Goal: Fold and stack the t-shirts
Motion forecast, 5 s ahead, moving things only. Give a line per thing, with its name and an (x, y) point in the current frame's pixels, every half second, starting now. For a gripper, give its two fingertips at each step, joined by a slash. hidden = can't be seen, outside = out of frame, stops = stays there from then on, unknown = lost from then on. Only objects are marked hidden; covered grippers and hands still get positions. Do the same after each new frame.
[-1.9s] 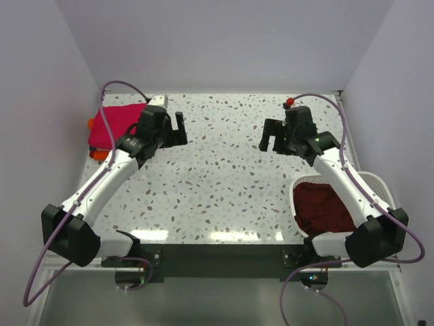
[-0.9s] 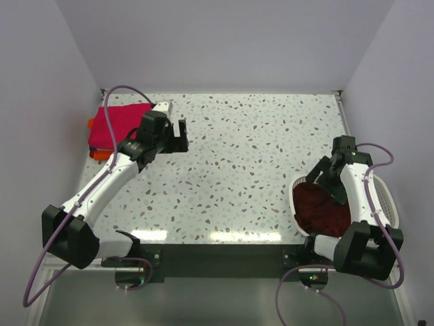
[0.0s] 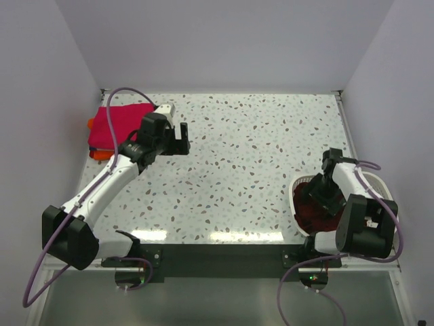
dark red t-shirt: (325, 209) (325, 207) (346, 169) (314, 146) (257, 134) (220, 140) (217, 143) stops
robot's left gripper: (166, 145)/(189, 145) (165, 145)/(188, 145) (165, 145)/(188, 146) (165, 144)/(189, 145) (163, 141)/(187, 142) (166, 143)/(189, 143) (210, 167)/(229, 169) (227, 171)/(244, 175) (223, 165)/(235, 168) (219, 167)/(228, 170) (219, 169)/(220, 169)
robot's right gripper: (305, 203)/(323, 218) (322, 201)/(323, 201) (368, 149)/(368, 149) (334, 82)/(334, 82) (240, 97)/(240, 97) (184, 125)/(201, 126) (250, 120)/(268, 128) (260, 136)/(278, 144) (261, 145)/(279, 153) stops

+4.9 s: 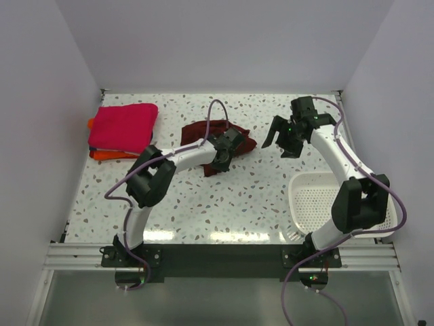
dark red t-shirt: (217, 143) (219, 144) (198, 137) (191, 136) (187, 129) (214, 111) (217, 148) stops
robot's left gripper: (219, 169)/(222, 170) (212, 160)/(212, 160) (158, 95)/(158, 95) (149, 106)/(150, 106) (138, 101)/(138, 101) (126, 105)/(126, 105) (130, 136)/(130, 136) (131, 139)/(131, 139) stops
robot's right gripper: (263, 147)/(281, 156) (260, 149)/(277, 157) (237, 149)/(253, 155) (221, 144)/(235, 150) (218, 137)/(218, 137) (242, 91)/(245, 91) (246, 143)/(261, 146) (236, 146)/(246, 149) (232, 147)/(241, 150) (234, 149)/(238, 150) (238, 149)/(238, 149)

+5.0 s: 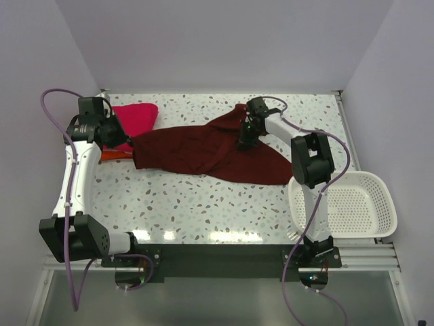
dark red t-shirt: (217, 149) (217, 149) (219, 147) (225, 140) (230, 123) (226, 148) (222, 157) (213, 115) (210, 104) (216, 145) (219, 168)
robot's left gripper: (129, 139)/(129, 139) (129, 140)/(129, 140) (129, 140)/(129, 140) (123, 114)/(123, 114) (116, 74)/(116, 74) (60, 63)/(60, 63) (129, 48)/(129, 48) (150, 27)/(150, 27) (102, 30)/(102, 30) (83, 30)/(84, 30) (181, 67)/(190, 65)
robot's right gripper: (238, 149)/(238, 149) (239, 144)/(240, 144) (239, 142)/(239, 142) (276, 96)/(276, 96) (313, 67)/(313, 67) (400, 61)/(400, 61) (321, 62)/(321, 62) (305, 52)/(305, 52) (348, 51)/(348, 51) (363, 65)/(363, 65) (283, 95)/(284, 95)

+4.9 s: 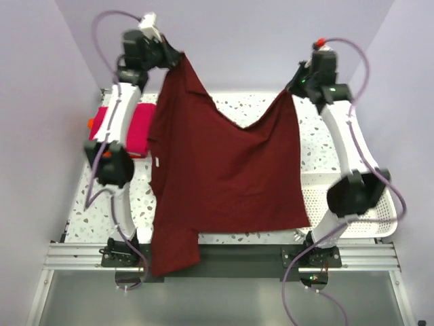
dark red t-shirt: (220, 170) (207, 158) (207, 158) (207, 158) (210, 156) (213, 152) (214, 150) stops
robot's left gripper: (180, 54)/(181, 54) (175, 79)/(193, 76) (173, 114)/(192, 112) (175, 138)/(193, 135) (179, 137)/(196, 135) (187, 121)/(204, 120) (181, 132)/(200, 131) (152, 191)/(174, 184) (151, 220)/(169, 211) (158, 221)/(170, 214) (165, 218)/(165, 218)
robot's right gripper: (288, 87)/(288, 87) (276, 103)/(290, 109) (243, 146)/(258, 149) (247, 159)/(263, 162) (252, 154)/(267, 157) (257, 147)/(273, 150) (254, 143)/(270, 147) (256, 148)/(272, 152) (258, 151)/(274, 155) (258, 154)/(275, 159) (259, 157)/(275, 161)

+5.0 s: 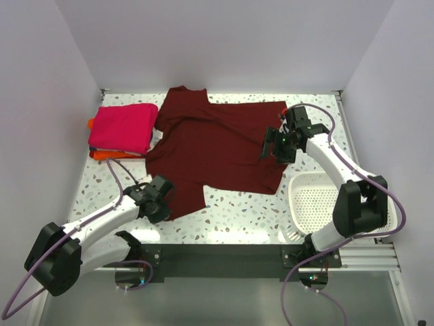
robot's left gripper: (165, 218)/(165, 218) (169, 207)/(169, 207) (170, 206)/(170, 206) (170, 206)/(170, 206) (170, 206)/(170, 206) (170, 206)/(170, 206) (170, 203)/(170, 203) (168, 204)/(168, 204) (168, 204)/(168, 204) (168, 199)/(168, 199) (165, 203)/(165, 203)
robot's right gripper: (259, 158)/(275, 162) (260, 178)/(275, 180) (263, 184)/(273, 183) (263, 180)/(271, 180) (261, 181)/(269, 181) (263, 183)/(267, 182) (266, 183)/(268, 183) (266, 184)/(267, 184) (266, 188)/(267, 188) (269, 179)/(269, 179) (284, 180)/(284, 180)

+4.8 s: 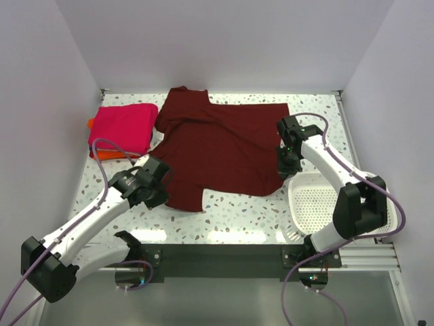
dark red t-shirt: (216, 149) (216, 151) (217, 150) (218, 148) (219, 142) (220, 137) stops
robot's left gripper: (165, 201)/(165, 201) (166, 207)/(166, 207) (166, 206)/(166, 206) (177, 178)/(177, 178) (181, 144)/(181, 144) (182, 122)/(182, 122) (181, 114)/(181, 114) (176, 111)/(176, 111) (175, 117)/(175, 117) (169, 118)/(169, 118) (168, 119)/(168, 119)
robot's right gripper: (282, 179)/(282, 179) (287, 181)/(287, 181) (290, 181)/(290, 181) (291, 171)/(291, 171) (289, 155)/(290, 155) (292, 148)/(292, 148) (291, 146)/(291, 146) (291, 146)/(291, 146) (293, 148)/(293, 148) stops

